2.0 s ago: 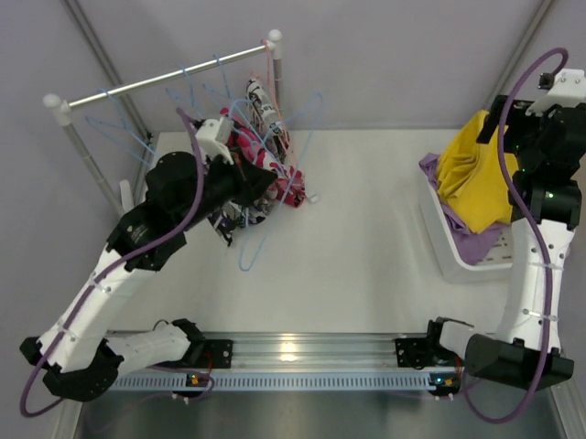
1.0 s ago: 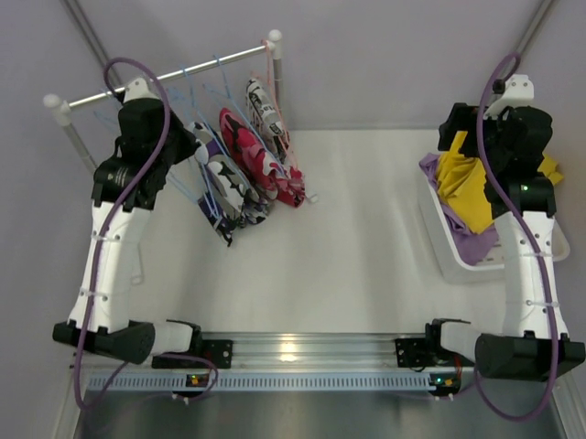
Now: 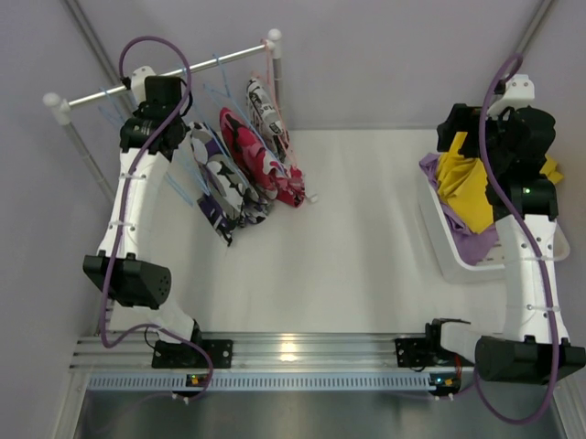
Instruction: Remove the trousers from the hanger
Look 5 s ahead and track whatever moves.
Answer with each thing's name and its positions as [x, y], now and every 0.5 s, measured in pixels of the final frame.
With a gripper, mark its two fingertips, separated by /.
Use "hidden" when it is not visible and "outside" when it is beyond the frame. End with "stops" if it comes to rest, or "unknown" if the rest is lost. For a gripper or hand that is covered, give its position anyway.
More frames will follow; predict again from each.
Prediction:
purple camouflage trousers: [227, 186] [227, 186] [227, 186] [227, 186] [227, 186] [227, 186] [228, 186] [233, 189] [231, 209] [240, 249] [254, 275]
light blue wire hanger: [206, 140] [206, 140] [206, 140] [206, 140] [206, 140] [206, 140] [207, 140] [210, 138] [208, 154] [215, 190] [242, 223]
robot's left gripper: [167, 133]/[168, 133] [161, 140]/[173, 134] [148, 141]/[182, 126] [166, 143]/[195, 136] [203, 141]/[222, 134] [211, 137]/[225, 130] [212, 134]/[213, 133] [218, 131]/[218, 131] [213, 141]/[213, 141] [230, 194]/[230, 194] [265, 245]/[265, 245]
robot's right gripper: [439, 126]/[480, 126] [438, 128]/[479, 128] [438, 128]/[479, 128] [432, 135]/[472, 133] [430, 139]/[469, 138] [428, 144]/[466, 144] [428, 147]/[467, 146] [429, 146]/[469, 145] [429, 146]/[468, 146] [432, 147]/[472, 146] [437, 148]/[479, 148]

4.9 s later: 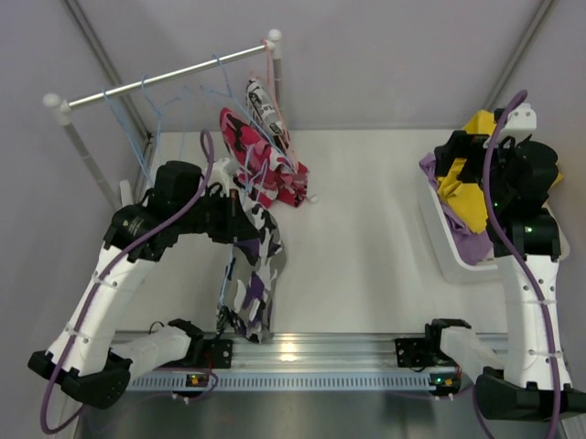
purple camouflage trousers: [253, 273] [260, 292] [325, 250] [331, 219] [338, 201] [343, 197] [349, 203] [352, 204] [355, 203] [348, 198] [343, 195]
light blue wire hanger: [238, 219] [271, 242] [334, 183] [336, 150] [343, 133] [350, 132] [362, 140] [365, 141] [364, 137] [358, 127] [355, 123]
robot's left gripper: [260, 235]/[260, 235] [285, 269]/[285, 269] [352, 196]/[352, 196] [364, 149]/[364, 149] [365, 134]/[365, 134] [375, 131]/[375, 131] [389, 142]/[389, 142] [391, 140]/[391, 140] [391, 139]/[391, 139] [387, 128]/[387, 128] [385, 126]/[385, 126]
robot's right gripper: [437, 148]/[478, 148] [437, 148]/[478, 148] [423, 167]/[461, 164] [397, 235]/[426, 213] [373, 246]/[395, 221] [356, 248]/[379, 227] [352, 245]/[378, 228] [354, 244]/[381, 227] [357, 243]/[383, 225] [361, 256]/[384, 233] [350, 250]/[373, 229]

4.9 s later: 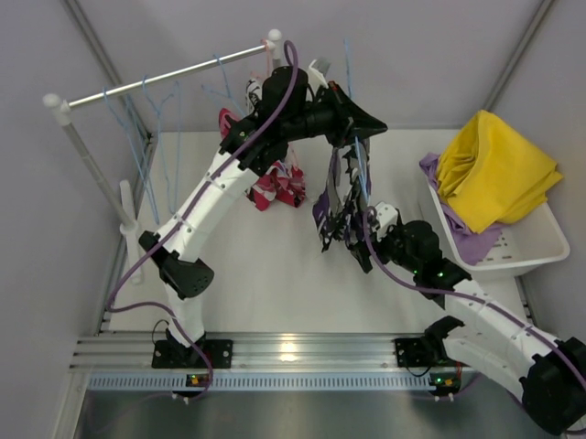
purple camouflage trousers: [343, 195] [338, 196] [347, 193] [348, 199] [352, 201] [369, 186] [409, 183] [461, 191] [508, 199] [487, 201] [481, 198]
light blue wire hanger: [355, 123] [354, 123] [353, 123] [354, 129] [354, 135] [351, 144] [350, 159] [344, 169] [338, 178] [331, 164] [299, 167]
robot's left gripper: [385, 126]/[385, 126] [385, 125]/[385, 125] [384, 124]/[384, 124] [383, 131]/[383, 131] [384, 136]/[384, 136] [375, 139]/[375, 139] [357, 178]/[357, 178] [349, 192]/[349, 192] [345, 186]/[345, 186] [340, 172]/[340, 172] [308, 179]/[308, 179]
robot's right gripper: [351, 251]/[375, 229] [338, 256]/[361, 233] [357, 234]/[376, 224] [353, 205]/[375, 196] [353, 187]/[368, 180] [367, 175]/[381, 170] [427, 106]/[442, 108] [523, 68]/[541, 74] [540, 139]/[561, 144] [477, 156]/[491, 154] [457, 153]/[498, 153]

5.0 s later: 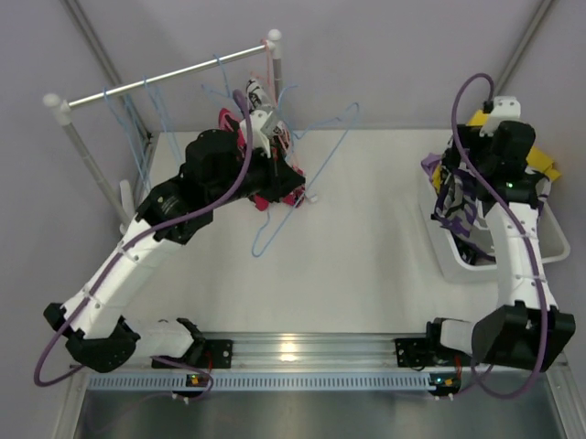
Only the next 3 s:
light blue wire hanger: [297, 167] [239, 163] [202, 145] [208, 126] [209, 131] stops
robot's left gripper: [303, 179]/[303, 179] [225, 175]/[225, 175] [213, 154]/[213, 154] [214, 123]/[214, 123] [211, 142]/[212, 141] [210, 168]/[243, 163] [219, 153]/[255, 160]
robot's right gripper: [459, 149]/[500, 149] [470, 118]/[521, 114] [450, 124]/[495, 119] [447, 130]/[491, 126] [446, 131]/[489, 127] [446, 132]/[490, 128] [431, 157]/[472, 149]

